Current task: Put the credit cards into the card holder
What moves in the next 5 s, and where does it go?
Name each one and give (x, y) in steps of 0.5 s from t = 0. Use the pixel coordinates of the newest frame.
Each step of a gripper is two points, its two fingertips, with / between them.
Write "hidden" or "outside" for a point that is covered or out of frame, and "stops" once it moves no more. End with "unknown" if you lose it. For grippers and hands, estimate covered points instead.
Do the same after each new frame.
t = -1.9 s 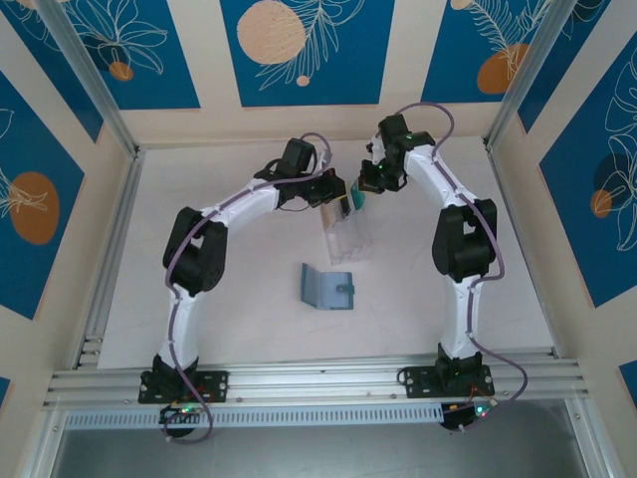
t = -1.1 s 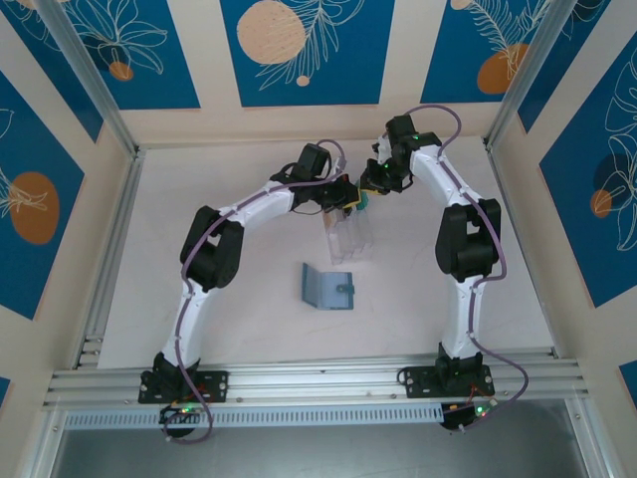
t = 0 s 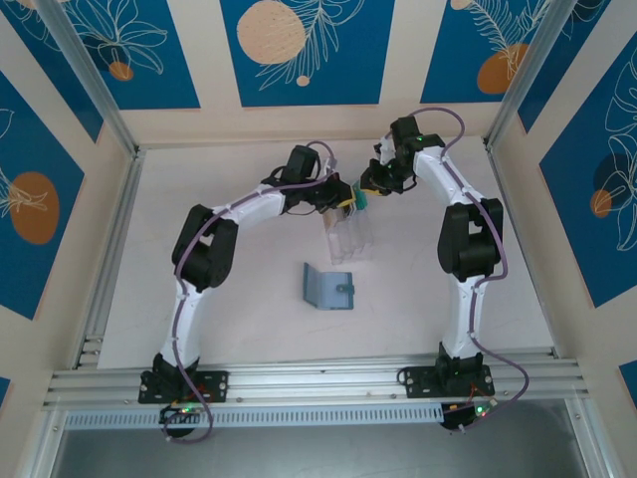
robot's right gripper: (361, 189)/(365, 191) (356, 192)/(361, 194) (352, 191)/(358, 193) (352, 190)/(355, 191) (350, 192)/(356, 195) (347, 193)/(353, 196) (349, 193)/(352, 194) (358, 191)/(359, 191) (362, 191)/(362, 191) (365, 189)/(366, 189) (364, 187)/(368, 189)

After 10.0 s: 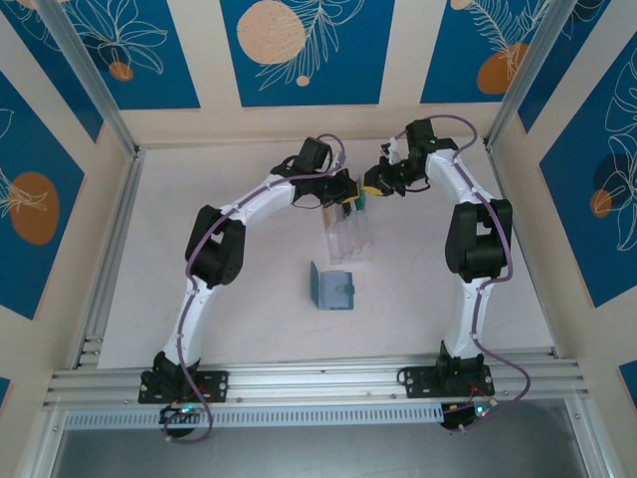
robot's left gripper: (361, 197)/(361, 197) (361, 197)/(361, 197) (360, 197)/(360, 197) (359, 196)/(359, 196) (359, 196)/(359, 196) (359, 196)/(359, 196) (358, 196)/(358, 196) (359, 196)/(359, 196) (355, 194)/(355, 194) (348, 185)/(348, 185) (320, 193)/(325, 191)
robot's right gripper: (360, 187)/(363, 189) (362, 188)/(362, 188) (364, 190)/(364, 190) (365, 192)/(365, 192) (366, 191)/(366, 191) (365, 190)/(365, 190) (361, 191)/(361, 192) (360, 191)/(360, 191) (370, 193)/(370, 193) (374, 191)/(374, 191) (380, 185)/(380, 186)

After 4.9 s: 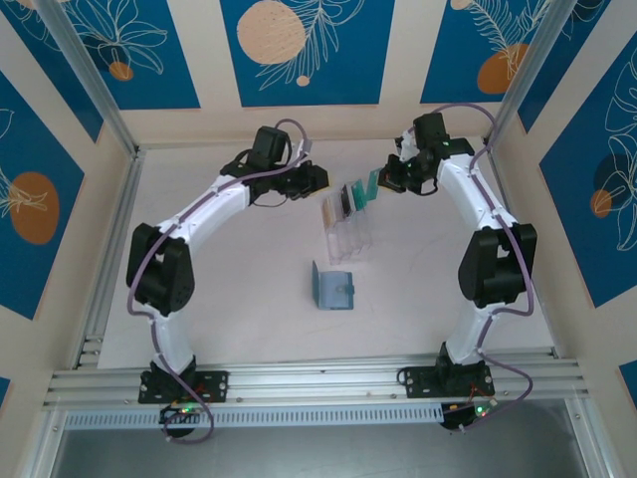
green credit card: (372, 185) (375, 188) (361, 245) (358, 268) (355, 282) (348, 283) (336, 285) (335, 288) stops
clear plastic card stand: (347, 227) (347, 227) (347, 227) (347, 227) (347, 227) (344, 227) (336, 226) stops
robot's left gripper: (327, 186)/(331, 184) (309, 226)/(319, 224) (310, 258)/(322, 261) (307, 278)/(314, 279) (306, 287)/(307, 287) (307, 289)/(307, 289) (306, 292)/(309, 292) (300, 293)/(307, 293) (296, 276)/(302, 275) (314, 284)/(315, 284) (302, 298)/(303, 298)
robot's right gripper: (379, 184)/(379, 185) (381, 189)/(381, 189) (370, 244)/(370, 244) (367, 274)/(367, 274) (363, 280)/(363, 280) (356, 279)/(356, 279) (344, 280)/(345, 280) (342, 286)/(342, 286) (344, 289)/(344, 289) stops

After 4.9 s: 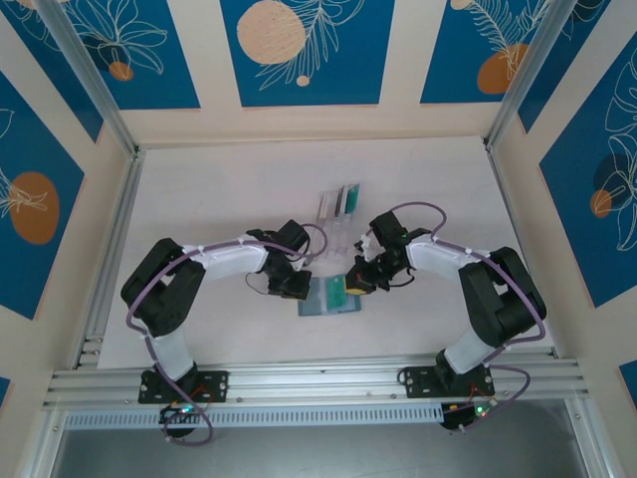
green credit card: (336, 292) (334, 293) (332, 294) (330, 294) (330, 295) (331, 297) (330, 296) (327, 294) (323, 293) (318, 295) (315, 296)
robot's right gripper: (346, 290)/(346, 290) (345, 292)/(345, 292) (342, 292)/(342, 292) (340, 293)/(340, 293) (340, 292)/(340, 292) (341, 296)/(341, 296) (337, 296)/(337, 296) (335, 294)/(335, 294) (334, 290)/(334, 290) (328, 295)/(328, 295) (326, 297)/(326, 297)

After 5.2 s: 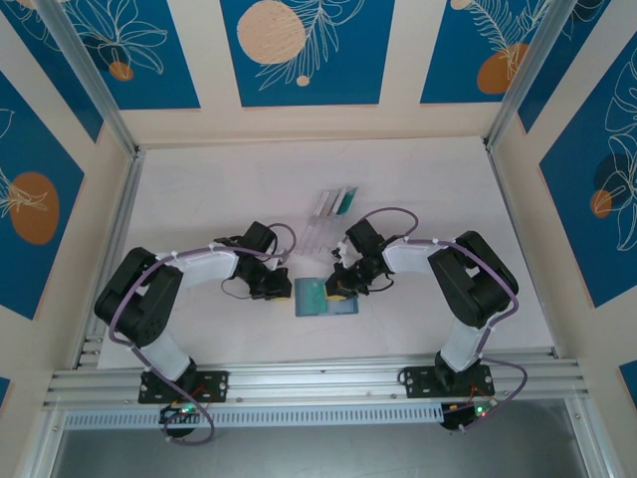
clear plastic card stand: (324, 224) (324, 224) (324, 224) (324, 224) (326, 224) (328, 225) (330, 225) (333, 224) stops
robot's left gripper: (289, 297)/(290, 297) (296, 296)/(297, 296) (298, 297)/(299, 297) (293, 296)/(296, 296) (283, 255)/(288, 253) (292, 229)/(298, 225) (308, 242)/(313, 240) (315, 244)/(320, 241) (299, 243)/(306, 240) (307, 290)/(314, 289) (304, 300)/(310, 299)
robot's right gripper: (326, 297)/(326, 297) (327, 297)/(327, 298) (323, 299)/(324, 299) (321, 292)/(331, 293) (331, 281)/(340, 282) (330, 256)/(340, 257) (341, 237)/(351, 239) (346, 220)/(356, 223) (345, 242)/(356, 242) (335, 285)/(347, 282) (338, 287)/(353, 284)

